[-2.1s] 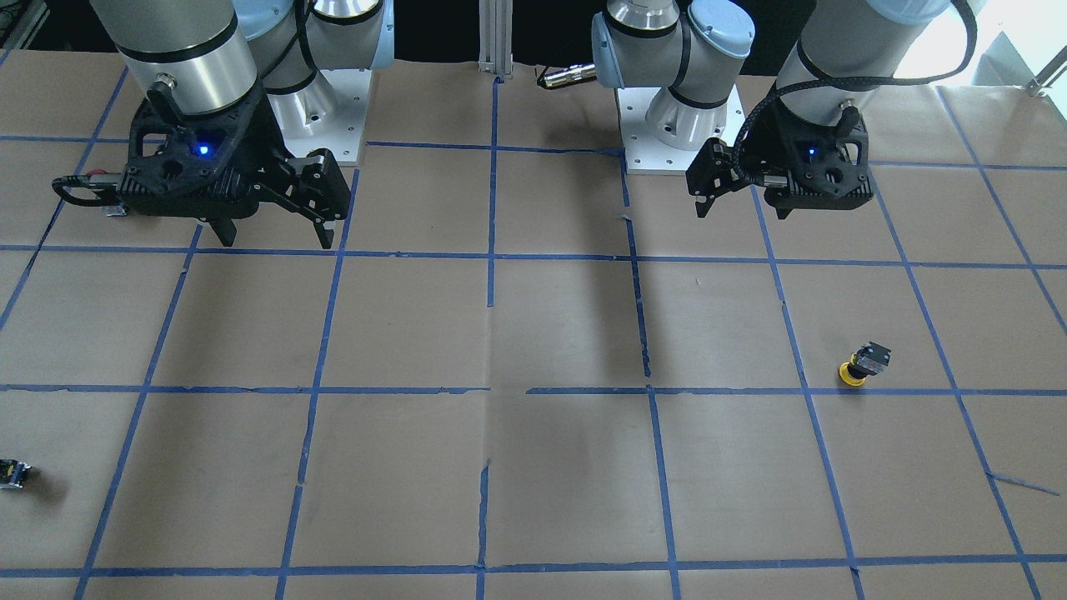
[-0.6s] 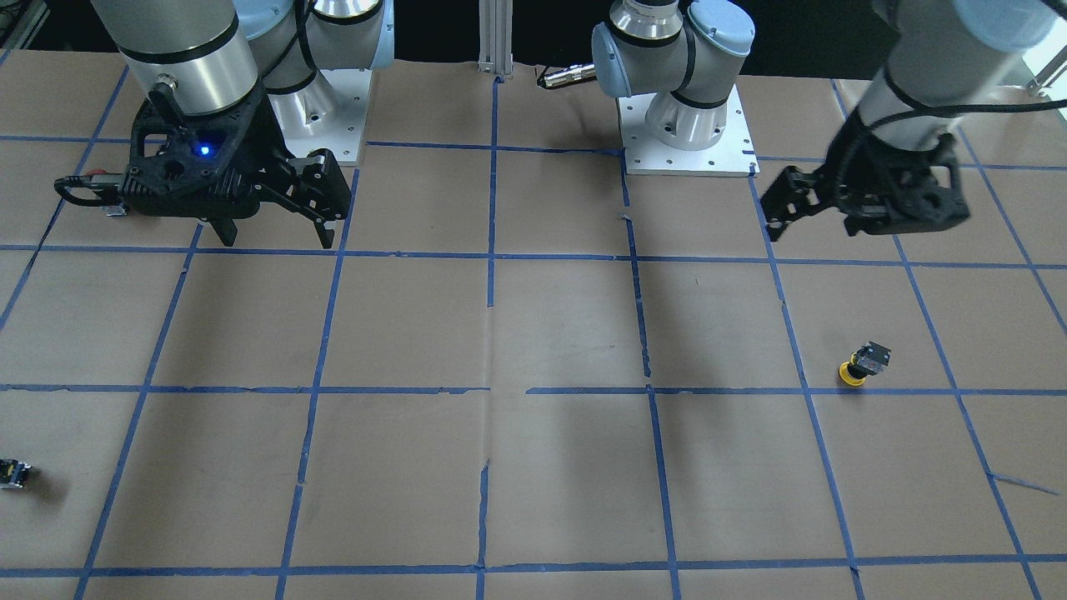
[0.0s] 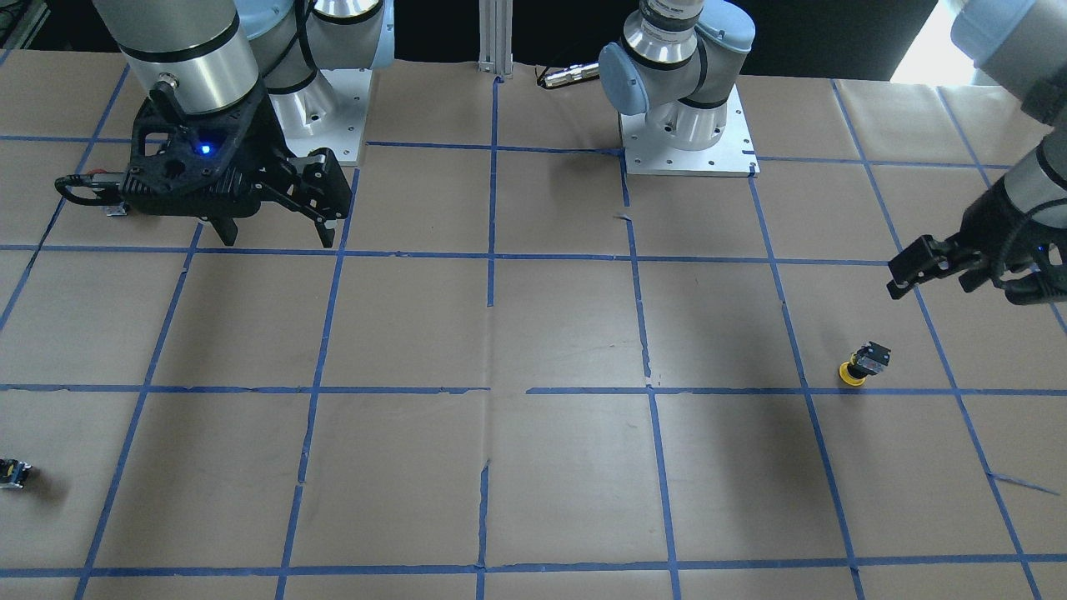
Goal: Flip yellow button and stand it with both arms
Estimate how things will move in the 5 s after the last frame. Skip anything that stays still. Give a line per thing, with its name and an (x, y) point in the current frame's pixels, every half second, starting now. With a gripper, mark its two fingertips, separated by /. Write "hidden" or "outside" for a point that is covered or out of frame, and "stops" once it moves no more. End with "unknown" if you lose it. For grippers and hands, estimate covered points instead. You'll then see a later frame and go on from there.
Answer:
yellow push button: (864, 363) (864, 363) (864, 363) (864, 363) (863, 363) (863, 362) (862, 362) (859, 359) (831, 349) (797, 338) (708, 317)
robot's left gripper: (966, 304)/(900, 309) (950, 357)/(891, 359) (927, 369)/(871, 369) (909, 367)/(855, 368) (906, 364)/(857, 367) (902, 362)/(859, 367) (889, 361)/(861, 365) (884, 361)/(860, 364) (882, 361)/(863, 364) (823, 340)/(807, 346) (728, 323)/(718, 330)

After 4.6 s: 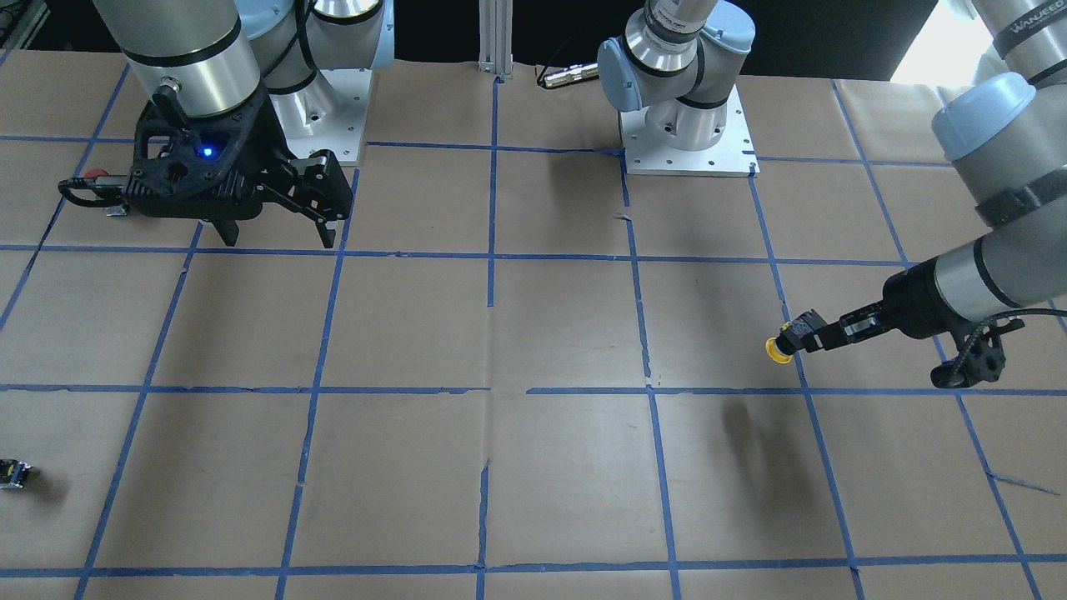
yellow push button: (794, 337) (698, 315) (605, 294) (549, 277) (495, 260) (461, 246) (443, 237) (443, 235) (442, 232) (437, 231) (431, 229)
robot's left gripper: (814, 338)/(799, 345) (717, 321)/(708, 329) (631, 299)/(627, 306) (556, 272)/(556, 283) (505, 266)/(509, 282) (472, 245)/(475, 264) (465, 239)/(468, 258) (466, 238)/(469, 258) (465, 235)/(468, 254) (464, 225)/(468, 244) (482, 188)/(490, 239)
robot's right gripper: (327, 243)/(239, 240) (328, 243)/(240, 241) (312, 247)/(230, 245) (289, 227)/(247, 227) (307, 217)/(305, 219) (402, 236)/(396, 218) (427, 253)/(422, 228) (421, 264)/(417, 242) (432, 257)/(428, 245) stops

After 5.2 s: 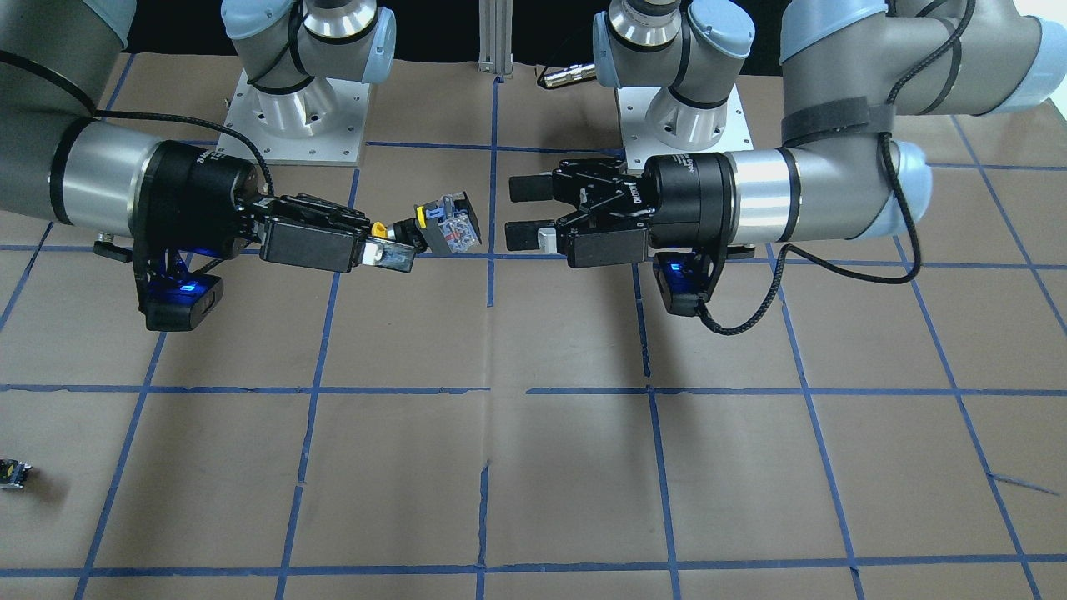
yellow push button: (429, 228) (377, 262) (307, 275) (226, 274) (161, 277) (119, 286) (76, 294) (67, 297) (60, 299) stops
robot's left gripper: (514, 197)/(507, 239) (634, 282)/(602, 313) (770, 305)/(705, 321) (806, 253)/(729, 256) (796, 240)/(722, 243) (797, 248)/(722, 250) (795, 253)/(721, 255) (786, 254)/(712, 255) stops
robot's right gripper: (413, 261)/(412, 249) (366, 288)/(358, 274) (282, 306)/(265, 288) (197, 296)/(176, 274) (136, 301)/(116, 277) (71, 316)/(59, 291) (53, 302)/(46, 279) (32, 302)/(29, 278) (31, 307)/(28, 283) (36, 314)/(31, 283) (20, 320)/(13, 268)

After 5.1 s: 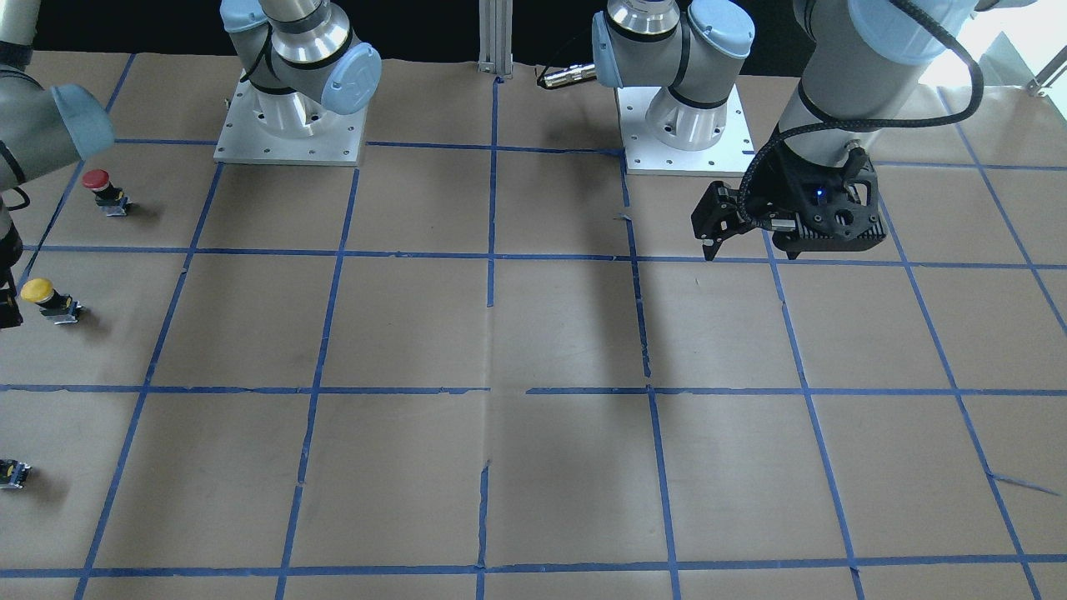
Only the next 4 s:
robot's right gripper: (9, 318)/(1, 262) outside outside (172, 262)/(104, 218) (275, 254)/(187, 239) (301, 258)/(208, 256) stops

